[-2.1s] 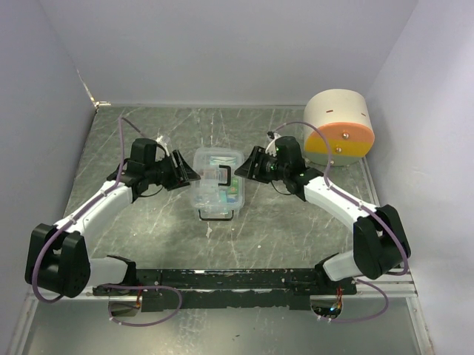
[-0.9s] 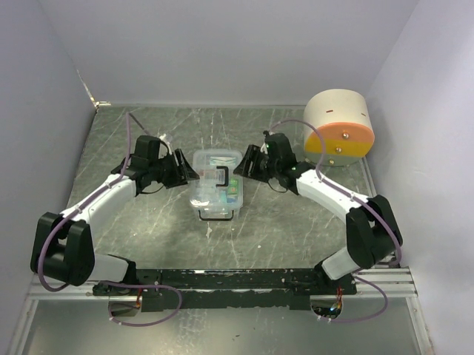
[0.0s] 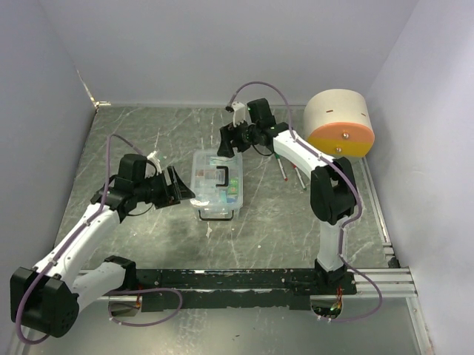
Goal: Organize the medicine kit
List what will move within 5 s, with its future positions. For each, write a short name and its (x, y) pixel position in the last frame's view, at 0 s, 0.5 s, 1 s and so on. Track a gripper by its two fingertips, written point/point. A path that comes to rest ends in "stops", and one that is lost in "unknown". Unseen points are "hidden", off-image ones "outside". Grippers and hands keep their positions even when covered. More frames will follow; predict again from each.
clear plastic medicine box: (216, 184) (220, 183) (225, 181) (225, 180) (224, 177) (224, 178) (228, 178) stops
robot's left gripper: (180, 201)/(194, 195) (189, 206)/(197, 201) (194, 196)/(199, 192) (196, 177)/(202, 174) (196, 156)/(203, 153) (170, 166)/(188, 156) (186, 181)/(197, 169) (193, 183)/(199, 168) (196, 185)/(198, 168) (191, 188)/(193, 171) (185, 187)/(185, 175)
robot's right gripper: (218, 154)/(231, 146) (231, 163)/(239, 155) (243, 163)/(251, 157) (255, 166)/(264, 164) (250, 185)/(259, 185) (239, 163)/(256, 162) (203, 171)/(222, 165) (207, 170)/(221, 165) stops

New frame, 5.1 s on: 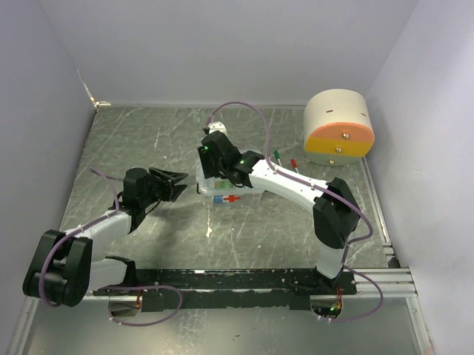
robot's left gripper: (185, 186)/(187, 175) (194, 187)/(199, 180) (199, 186)/(199, 186) (193, 180)/(193, 180) (197, 180)/(198, 179) (197, 181)/(201, 178) (198, 181)/(204, 179) (188, 172)/(205, 168) (192, 172)/(207, 169) stops
robot's right gripper: (205, 170)/(218, 166) (205, 170)/(218, 166) (205, 170)/(217, 166) (205, 170)/(217, 166) (204, 170)/(216, 166) (204, 170)/(216, 166) (204, 167)/(216, 165) (239, 156)/(258, 157) (257, 170)/(266, 172) (256, 172)/(265, 176) (255, 172)/(272, 180)

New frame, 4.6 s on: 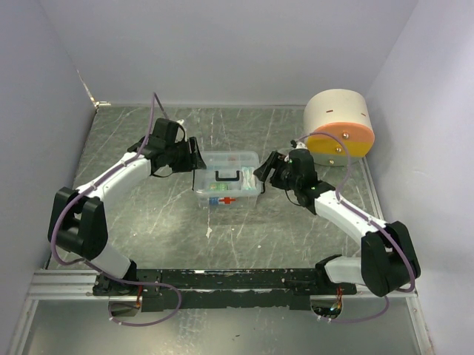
robot's right gripper: (255, 172)/(270, 178) (256, 173)/(270, 183) (253, 173)/(261, 185) (255, 172)/(262, 181) (262, 172)/(270, 179) (263, 172)/(269, 177) (257, 174)/(268, 180) (253, 174)/(262, 179) (257, 170)/(264, 174) (259, 170)/(265, 173) (258, 170)/(272, 176)

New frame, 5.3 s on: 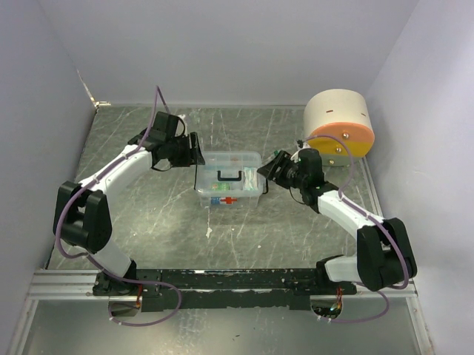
clear plastic medicine box: (229, 178) (217, 182) (213, 182) (213, 180) (213, 180) (213, 180) (213, 180) (212, 180) (211, 180) (208, 179) (205, 179)
robot's left gripper: (190, 165)/(205, 163) (195, 154)/(211, 155) (210, 169)/(225, 173) (216, 176)/(230, 182) (216, 175)/(229, 181) (217, 175)/(229, 180) (217, 175)/(229, 180) (218, 175)/(229, 180) (218, 175)/(229, 180) (220, 176)/(229, 179) (221, 177)/(224, 178)
robot's right gripper: (259, 170)/(269, 176) (251, 180)/(255, 183) (247, 184)/(254, 189) (251, 194)/(257, 199) (249, 190)/(254, 194) (246, 187)/(247, 189) (250, 184)/(250, 184) (245, 180)/(249, 185) (242, 176)/(246, 180) (238, 176)/(243, 180) (237, 177)/(240, 179)

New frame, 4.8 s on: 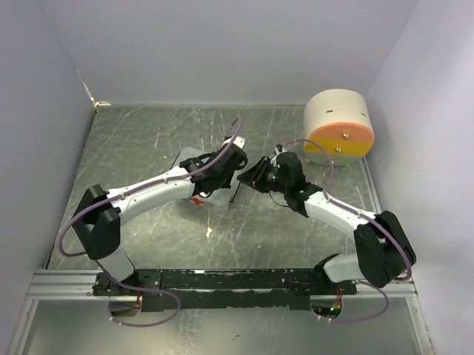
robot's left gripper: (222, 177)/(226, 178) (222, 176)/(225, 177) (223, 177)/(226, 178) (224, 177)/(226, 178) (224, 176)/(226, 177) (212, 174)/(221, 177) (158, 169)/(180, 167) (167, 174)/(181, 171) (157, 181)/(177, 176) (118, 168)/(145, 164) (98, 181)/(127, 178)
robot's right gripper: (237, 177)/(241, 180) (234, 176)/(240, 180) (232, 176)/(238, 180) (236, 177)/(238, 179) (230, 170)/(233, 172) (237, 166)/(246, 172) (236, 180)/(253, 183) (229, 178)/(236, 179) (226, 167)/(243, 169) (275, 167)/(303, 172) (308, 176)/(336, 182)

